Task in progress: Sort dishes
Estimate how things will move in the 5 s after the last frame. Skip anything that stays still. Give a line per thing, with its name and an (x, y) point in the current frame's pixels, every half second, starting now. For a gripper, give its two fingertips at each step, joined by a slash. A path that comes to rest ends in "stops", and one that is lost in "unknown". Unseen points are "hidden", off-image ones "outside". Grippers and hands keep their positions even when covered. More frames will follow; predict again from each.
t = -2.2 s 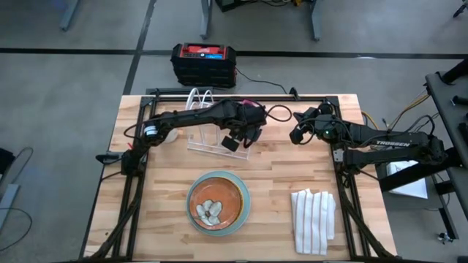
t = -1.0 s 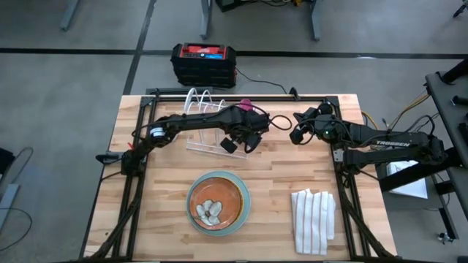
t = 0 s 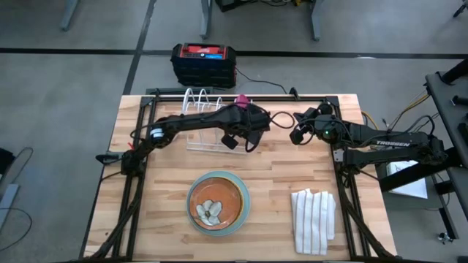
robot's left gripper: (244, 125)/(243, 125) (236, 127)/(236, 127) (237, 126)/(237, 126) (236, 116)/(236, 116) (241, 106)/(241, 106) (240, 103)/(240, 103) (236, 106)/(236, 106) (237, 109)/(237, 109) (238, 124)/(238, 124) (244, 121)/(244, 121) (242, 122)/(242, 122)
robot's right gripper: (294, 114)/(294, 114) (294, 114)/(294, 114) (277, 120)/(277, 120) (260, 127)/(260, 127) (250, 132)/(250, 132) (247, 134)/(247, 134) (249, 139)/(249, 139) (251, 139)/(251, 139) (260, 129)/(260, 129) (249, 137)/(249, 137) (249, 131)/(249, 131)

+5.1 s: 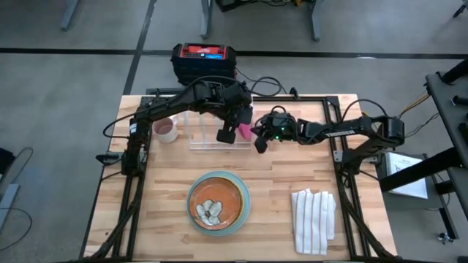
robot's left gripper: (242, 122)/(242, 122) (242, 128)/(242, 128) (244, 155)/(244, 155) (225, 179)/(225, 179) (204, 194)/(204, 194) (194, 197)/(194, 197) (194, 207)/(194, 207) (197, 211)/(197, 211) (199, 210)/(199, 210) (203, 208)/(203, 208) (208, 204)/(208, 204)
robot's right gripper: (251, 129)/(251, 129) (258, 128)/(258, 128) (272, 129)/(272, 129) (272, 145)/(272, 145) (272, 168)/(272, 168) (258, 181)/(257, 180) (242, 185)/(242, 180) (235, 188)/(237, 181) (233, 190)/(237, 181) (233, 193)/(236, 185) (232, 194)/(233, 190)

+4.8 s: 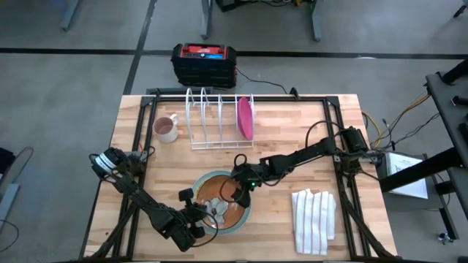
brown flower plate: (221, 202) (221, 199) (224, 191) (237, 172) (244, 135) (243, 122) (240, 115) (236, 108) (232, 113) (230, 116) (229, 117)
robot's left gripper: (207, 206)/(207, 206) (208, 203)/(208, 203) (204, 204)/(204, 204) (195, 200)/(195, 200) (194, 198)/(194, 198) (192, 195)/(192, 195) (191, 192)/(191, 192) (184, 179)/(184, 179) stops
robot's right gripper: (231, 197)/(233, 190) (231, 188)/(231, 186) (236, 177)/(236, 177) (249, 160)/(249, 159) (254, 132)/(253, 132) (243, 115)/(243, 115) (236, 111)/(236, 111) (232, 112)/(232, 112) (229, 116)/(228, 116) (228, 119)/(228, 119) (228, 119)/(227, 120)

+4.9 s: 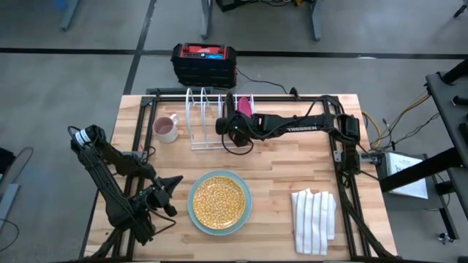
robot's left gripper: (183, 177)/(183, 177) (183, 177)/(183, 177) (183, 177)/(183, 177) (182, 177)/(182, 177) (182, 177)/(182, 177) (184, 178)/(184, 178) (186, 178)/(186, 178) (192, 200)/(192, 200) (196, 208)/(196, 208) (198, 213)/(198, 213) (200, 210)/(200, 210)
robot's right gripper: (228, 120)/(227, 120) (228, 119)/(226, 119) (224, 115)/(220, 115) (221, 111)/(216, 112) (223, 106)/(218, 106) (242, 87)/(243, 85) (263, 101)/(263, 101) (270, 135)/(270, 135) (261, 161)/(261, 161) (250, 179)/(252, 175) (239, 186)/(244, 179)

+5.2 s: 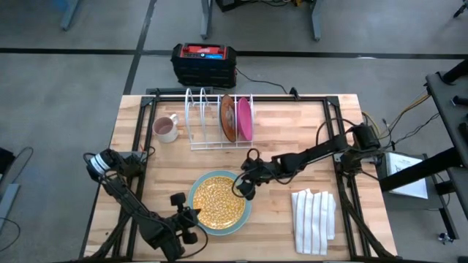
yellow patterned plate: (219, 202) (219, 202) (219, 202) (219, 202) (219, 202) (219, 202) (219, 202) (218, 202) (219, 199) (222, 194) (231, 189)
robot's right gripper: (237, 188)/(241, 179) (237, 190)/(242, 181) (235, 194)/(239, 185) (236, 193)/(241, 184) (237, 196)/(242, 187) (234, 199)/(239, 191) (229, 199)/(232, 193) (229, 193)/(230, 192) (229, 188)/(229, 188) (231, 182)/(231, 182) (237, 177)/(237, 177)

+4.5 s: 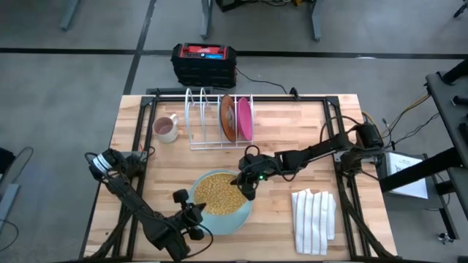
yellow patterned plate: (222, 194) (231, 189) (241, 176) (246, 148) (240, 117) (231, 103) (225, 98) (221, 101) (218, 105) (217, 109) (215, 114)
robot's left gripper: (206, 203)/(206, 203) (205, 203)/(205, 203) (199, 198)/(199, 198) (197, 194)/(197, 194) (194, 191)/(194, 191) (194, 190)/(194, 190) (190, 184)/(190, 184) (184, 176)/(184, 176) (181, 170)/(181, 170) stops
robot's right gripper: (231, 182)/(231, 182) (237, 177)/(237, 177) (251, 168)/(251, 168) (259, 138)/(259, 138) (249, 112)/(249, 112) (233, 106)/(233, 106) (226, 103)/(226, 103) (221, 107)/(221, 107) (217, 110)/(217, 110) (216, 113)/(216, 113) (214, 119)/(214, 119)

